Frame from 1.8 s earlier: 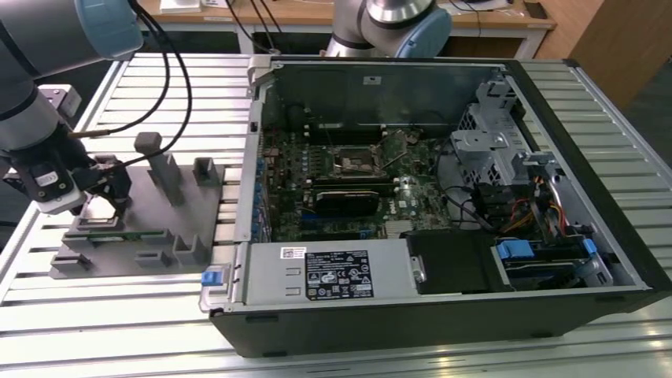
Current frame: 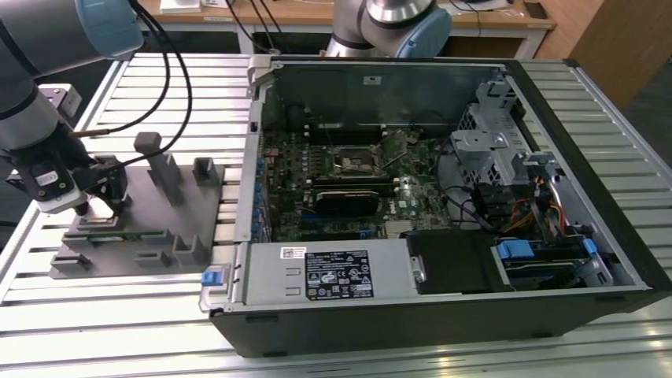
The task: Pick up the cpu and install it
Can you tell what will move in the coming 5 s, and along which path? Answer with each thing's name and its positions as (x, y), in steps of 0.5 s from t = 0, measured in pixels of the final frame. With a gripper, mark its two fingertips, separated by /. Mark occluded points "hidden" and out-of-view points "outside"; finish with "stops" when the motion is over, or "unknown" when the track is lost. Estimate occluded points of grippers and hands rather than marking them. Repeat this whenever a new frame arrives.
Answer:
silver square CPU: (100, 210) (97, 207) (91, 201) (86, 195) (81, 188) (75, 181) (69, 174) (61, 167) (53, 159) (45, 151) (38, 143)
gripper: (119, 212)/(89, 213) (117, 209)/(86, 210) (113, 204)/(82, 206) (108, 197)/(76, 198) (103, 191)/(71, 192) (98, 185)/(65, 186) (93, 178)/(59, 179) (87, 170)/(53, 171) (80, 161)/(44, 162) (74, 153)/(37, 154) (69, 146)/(31, 147)

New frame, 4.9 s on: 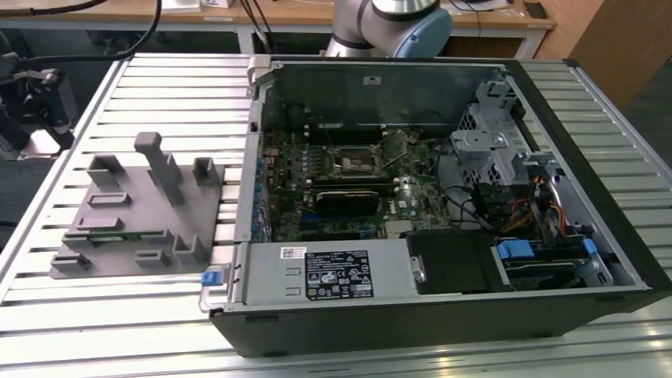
silver square CPU: (39, 145) (32, 137) (26, 129) (20, 122) (18, 119) (24, 118) (42, 118) (63, 118) (79, 117) (88, 115) (104, 114)
gripper: (70, 148)/(32, 148) (65, 140)/(26, 141) (59, 133)/(20, 133) (53, 125)/(13, 126) (51, 121)/(10, 121) (54, 121)/(14, 121) (75, 121)/(35, 121) (95, 121)/(55, 121) (107, 120)/(67, 120) (115, 119)/(75, 119) (134, 119)/(95, 119)

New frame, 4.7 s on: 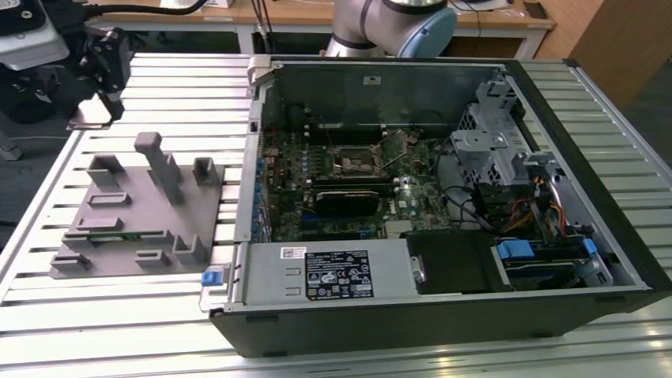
silver square CPU: (91, 114) (112, 114) (133, 114) (153, 114) (175, 114) (198, 114) (217, 114) (235, 114) (251, 114) (267, 114) (283, 114)
gripper: (123, 119)/(83, 119) (142, 119)/(103, 119) (162, 119)/(124, 119) (182, 118)/(144, 119) (201, 118)/(163, 119) (224, 118)/(187, 118) (243, 118)/(206, 118) (261, 118)/(224, 118) (282, 119)/(246, 119) (293, 119)/(257, 119) (305, 119)/(270, 119)

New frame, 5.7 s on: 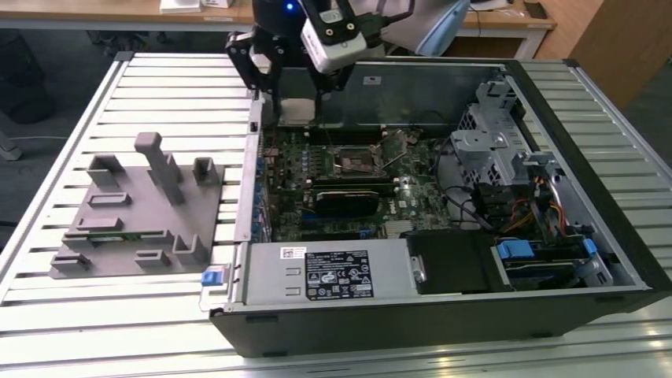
silver square CPU: (297, 111) (305, 109) (315, 107) (327, 106) (341, 106) (351, 106) (356, 106) stops
gripper: (317, 116)/(282, 116) (325, 114)/(291, 113) (333, 111)/(299, 111) (344, 110)/(311, 110) (358, 110)/(325, 109) (369, 110)/(337, 109) (372, 110)/(339, 109) (372, 111)/(340, 109) stops

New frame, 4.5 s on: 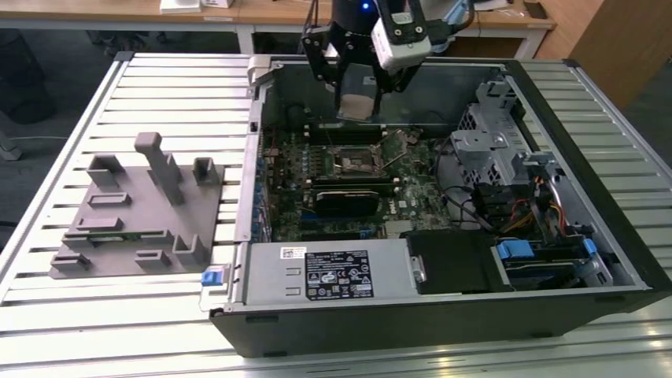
gripper: (373, 114)/(341, 109) (374, 116)/(342, 109) (374, 117)/(343, 109) (374, 119)/(344, 108) (374, 121)/(345, 109) (373, 122)/(346, 109) (373, 124)/(347, 109) (372, 126)/(349, 110) (371, 128)/(350, 110) stops

